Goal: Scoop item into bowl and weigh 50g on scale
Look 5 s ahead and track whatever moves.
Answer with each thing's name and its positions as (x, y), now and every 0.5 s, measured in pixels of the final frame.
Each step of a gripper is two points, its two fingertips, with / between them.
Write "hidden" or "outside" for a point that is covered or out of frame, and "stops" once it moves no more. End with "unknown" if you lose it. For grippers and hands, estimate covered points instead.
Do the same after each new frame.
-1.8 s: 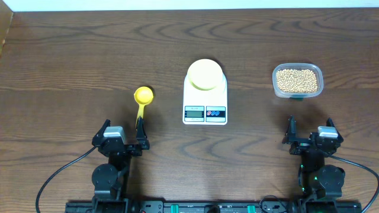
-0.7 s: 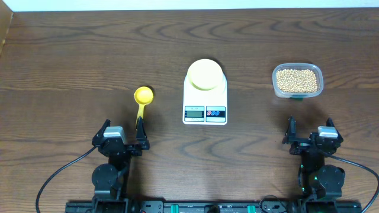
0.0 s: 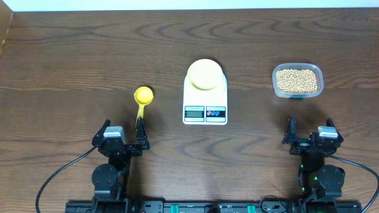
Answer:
robot's left gripper: (110, 120)/(140, 120) (110, 120)/(140, 120) (110, 120)/(140, 120) (110, 126)/(141, 125) (106, 113)/(139, 112) (106, 93)/(139, 92) (100, 92)/(130, 88) (104, 94)/(133, 90) (104, 90)/(133, 86) (109, 93)/(136, 89) (113, 98)/(139, 95)

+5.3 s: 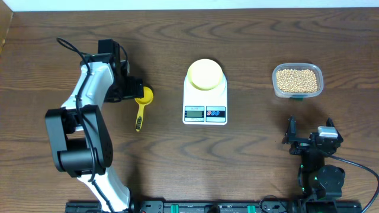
robot's left gripper: (115, 98)/(140, 95) (115, 97)/(141, 94) (115, 97)/(141, 94) (116, 98)/(141, 95) (117, 99)/(142, 96) (117, 98)/(142, 96) (117, 101)/(142, 98) (119, 100)/(140, 98) (124, 99)/(135, 98) (127, 99)/(132, 98) (129, 98)/(130, 98)

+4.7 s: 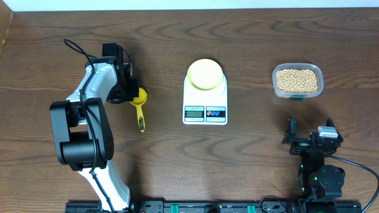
yellow measuring scoop: (139, 105) (139, 105) (136, 96) (136, 92) (138, 95) (146, 95) (149, 95) (159, 90) (171, 84) (184, 79) (197, 77)
robot's left gripper: (128, 98)/(131, 98) (129, 98)/(130, 98) (125, 88)/(126, 88) (120, 85)/(121, 85) (121, 96)/(122, 96) (132, 99)/(133, 99) (135, 100)/(135, 99) (142, 99)/(143, 98) (153, 94)/(154, 93) (175, 86)/(175, 85) (189, 86)/(190, 85)
robot's right gripper: (292, 117)/(326, 120) (292, 117)/(326, 120) (292, 117)/(326, 120) (292, 117)/(326, 120) (292, 117)/(326, 120) (292, 117)/(326, 120) (294, 116)/(329, 119) (291, 115)/(326, 115) (273, 91)/(304, 84) (252, 70)/(269, 66) (228, 73)/(239, 78)

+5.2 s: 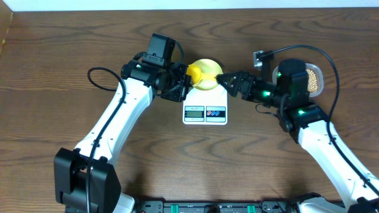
yellow measuring scoop: (203, 76) (208, 79) (210, 80) (211, 80) (211, 79) (212, 79) (213, 80) stops
robot's left gripper: (192, 86)/(192, 85) (197, 88)/(197, 87) (199, 89)/(199, 88) (200, 89)/(200, 88) (200, 88)/(201, 87) (202, 89)/(202, 88) (202, 89)/(202, 88) (202, 89)/(202, 88) (202, 89)/(202, 88) (202, 89)/(202, 88) (206, 91)/(206, 90)
robot's right gripper: (218, 77)/(231, 82) (218, 77)/(229, 81) (221, 78)/(227, 80) (222, 78)/(226, 80) (221, 79)/(225, 81) (222, 80)/(224, 80) (223, 78)/(226, 79) (224, 76)/(227, 78) stops

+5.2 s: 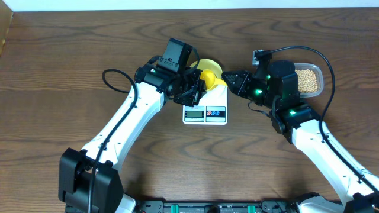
yellow measuring scoop: (216, 81) (216, 79) (216, 79) (218, 79) (220, 80) (232, 85) (260, 91) (301, 92) (315, 93) stops
robot's left gripper: (205, 91)/(206, 90) (205, 89)/(205, 87) (205, 89)/(205, 87) (201, 102)/(208, 73) (193, 96)/(201, 66) (184, 90)/(204, 68) (183, 88)/(205, 70) (169, 106)/(197, 96) (173, 105)/(204, 107) (176, 105)/(206, 108) (184, 101)/(215, 104)
robot's right gripper: (223, 74)/(226, 76) (224, 74)/(226, 75) (224, 75)/(224, 75) (224, 75)/(224, 75) (225, 75)/(225, 75) (231, 80)/(231, 80) (261, 82)/(261, 82) (306, 81)/(306, 81) (317, 81)/(317, 81) (318, 81)/(318, 81) (314, 81)/(314, 81)

